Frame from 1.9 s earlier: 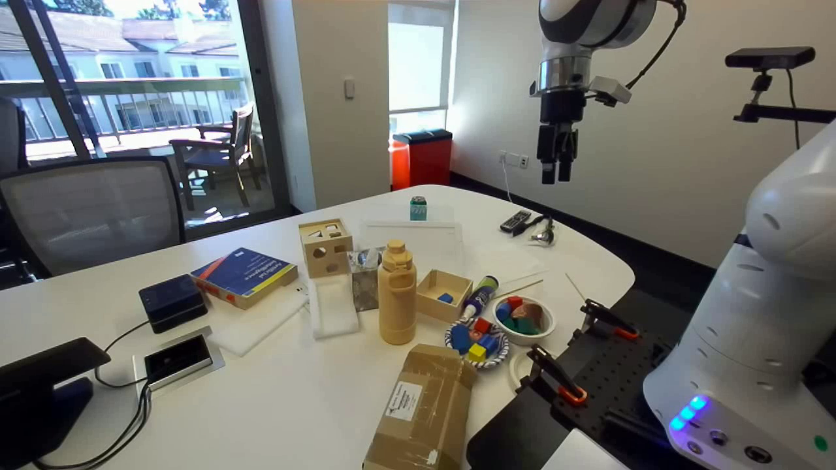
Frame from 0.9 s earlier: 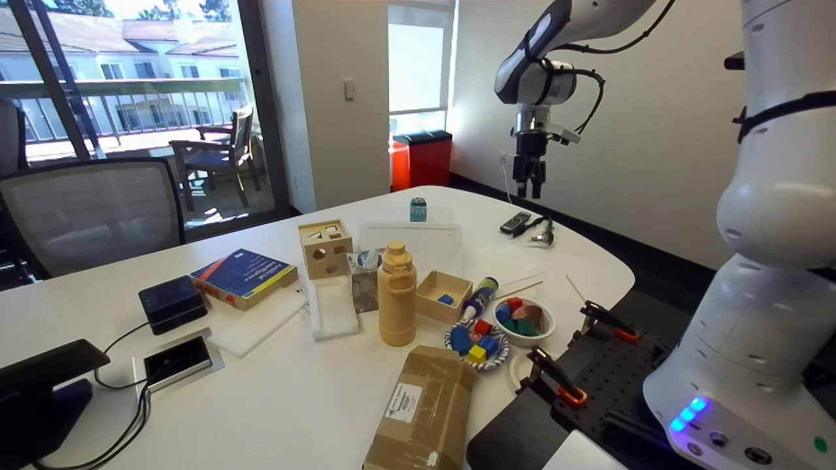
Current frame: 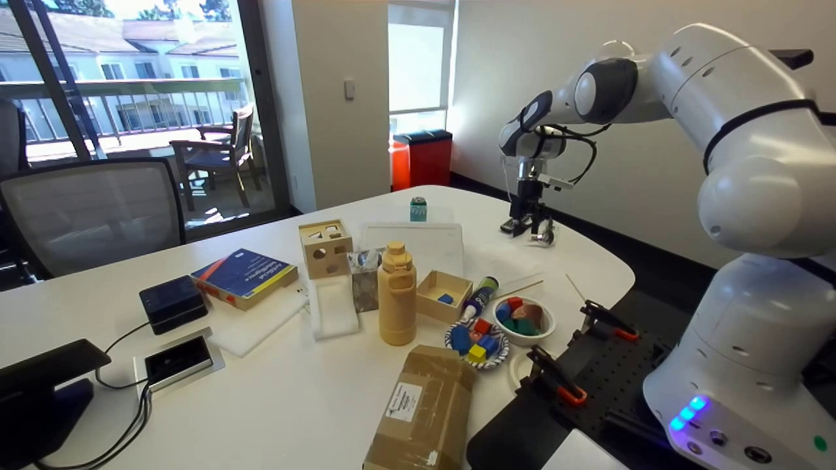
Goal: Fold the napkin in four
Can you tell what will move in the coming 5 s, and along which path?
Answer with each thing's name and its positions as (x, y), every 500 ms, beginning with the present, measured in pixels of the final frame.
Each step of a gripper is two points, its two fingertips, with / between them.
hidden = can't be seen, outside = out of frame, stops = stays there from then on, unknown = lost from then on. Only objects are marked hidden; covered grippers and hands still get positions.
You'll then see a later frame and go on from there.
gripper: (534, 233)/(519, 232) (532, 243)/(515, 242) (537, 250)/(518, 250) (542, 251)/(522, 251) (547, 258)/(526, 260) (547, 264)/(527, 265) (547, 265)/(539, 266) (535, 264)/(535, 264) (520, 255)/(520, 255) (520, 247)/(519, 247) (509, 241)/(509, 241)

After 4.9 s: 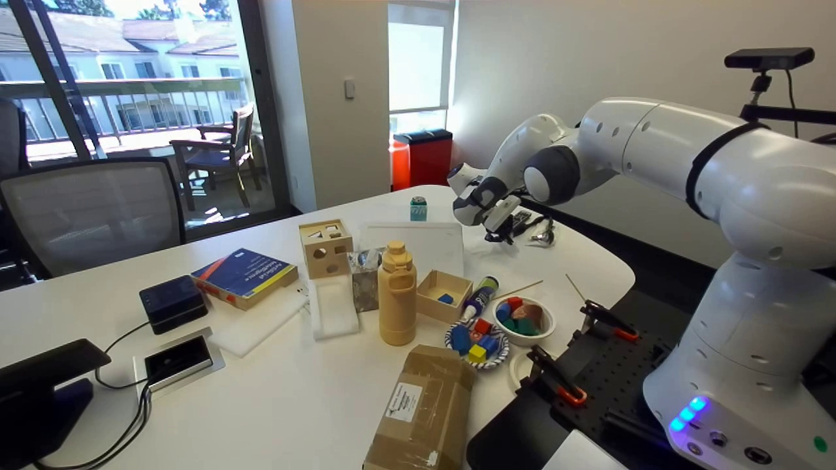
gripper: (511, 242)/(511, 242) (509, 239)/(508, 239) (507, 240)/(506, 240) (498, 239)/(498, 239) (499, 229)/(499, 229) (513, 255)/(513, 256) (516, 262)/(516, 263) (517, 261)/(511, 271) (516, 255)/(506, 278) (523, 243)/(512, 267) (511, 247)/(511, 272)

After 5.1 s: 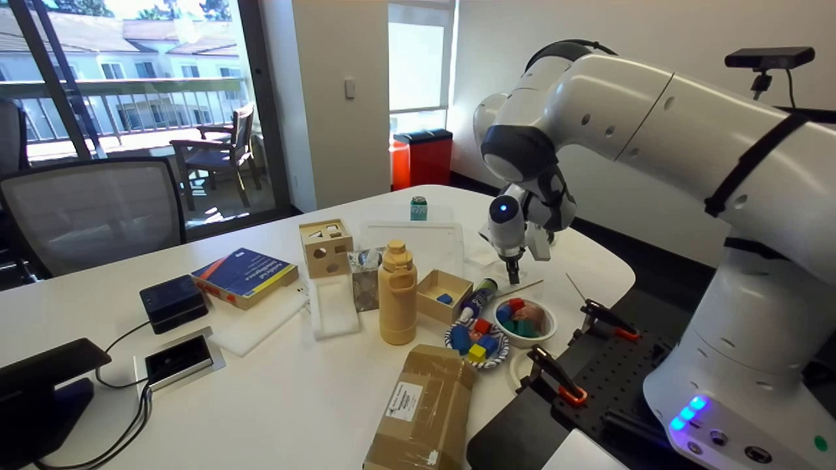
gripper: (510, 255)/(513, 279) (526, 273)/(536, 296) (516, 266)/(524, 289) (502, 262)/(508, 285) (504, 269)/(508, 282) (508, 271)/(509, 273) (528, 263)/(528, 265) (536, 250)/(537, 251) (526, 251)/(527, 251) (524, 248)/(525, 249) (524, 234)/(525, 235)

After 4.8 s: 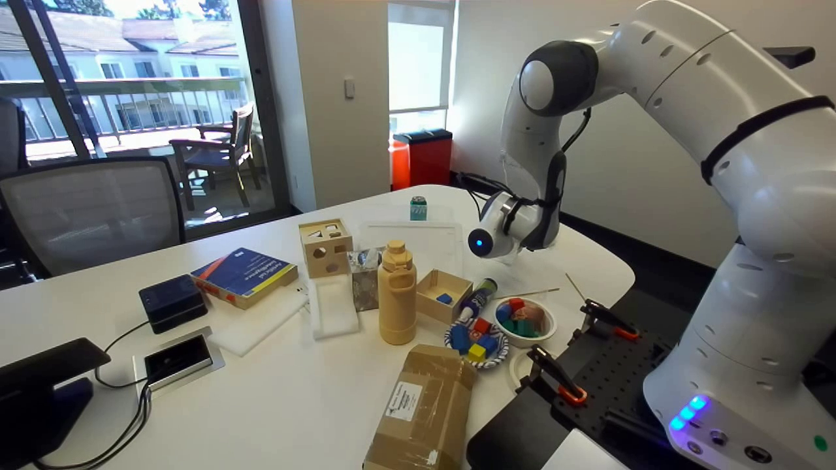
gripper: (524, 239)/(525, 239) (523, 236)/(525, 236) (531, 243)/(532, 244) (544, 249)/(545, 249) (535, 240)/(536, 241) (524, 234)/(526, 235) (519, 237)/(521, 238) (515, 235)/(517, 236) (513, 231)/(514, 232) (514, 229)/(515, 230) (511, 223)/(512, 224)

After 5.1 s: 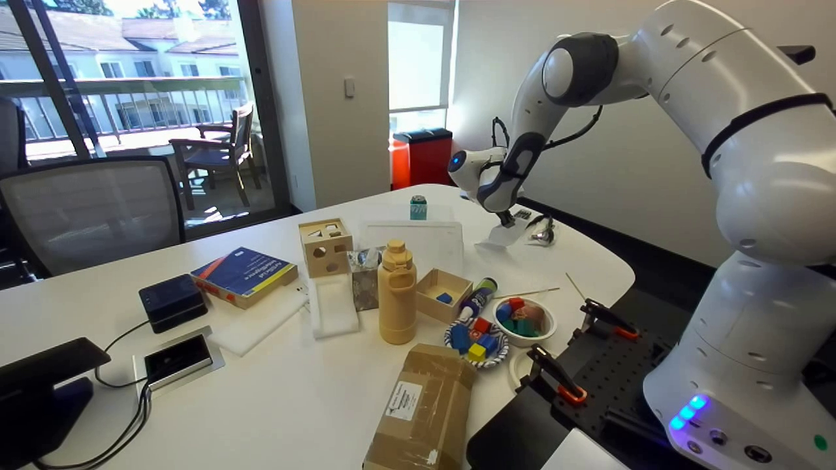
white paper napkin: (499, 240) (495, 235) (489, 232) (482, 233) (481, 235) (481, 237) (484, 240) (499, 246) (496, 249) (483, 249) (479, 248)
gripper: (511, 222)/(512, 223) (511, 216)/(511, 217) (500, 215)/(501, 216) (486, 218)/(487, 219) (481, 213)/(482, 214) (485, 226)/(486, 227) (500, 240)/(501, 240) (524, 246)/(526, 247) (516, 227)/(518, 228) (500, 233)/(502, 234) (496, 233)/(497, 233)

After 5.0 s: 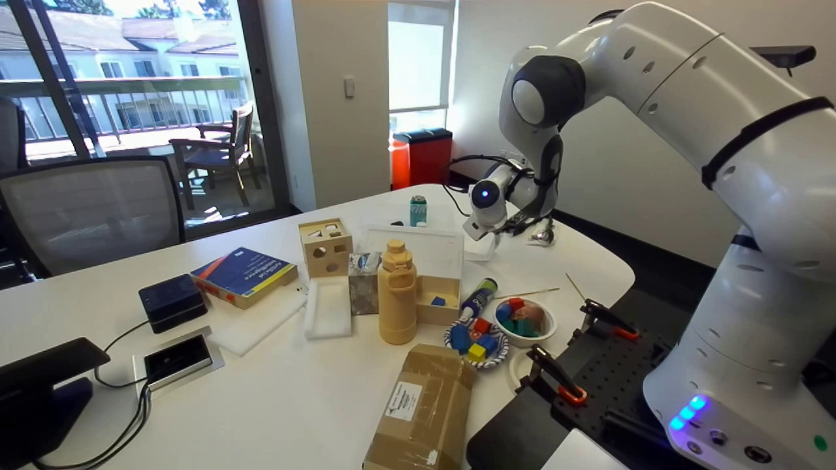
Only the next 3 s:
white paper napkin: (479, 248) (474, 244) (471, 247) (470, 249) (468, 257) (466, 264) (465, 265)
gripper: (496, 233)/(497, 233) (478, 228)/(479, 228) (469, 230)/(471, 230) (467, 236)/(468, 235) (459, 252)/(460, 251) (461, 262)/(462, 261) (457, 260)/(467, 258)

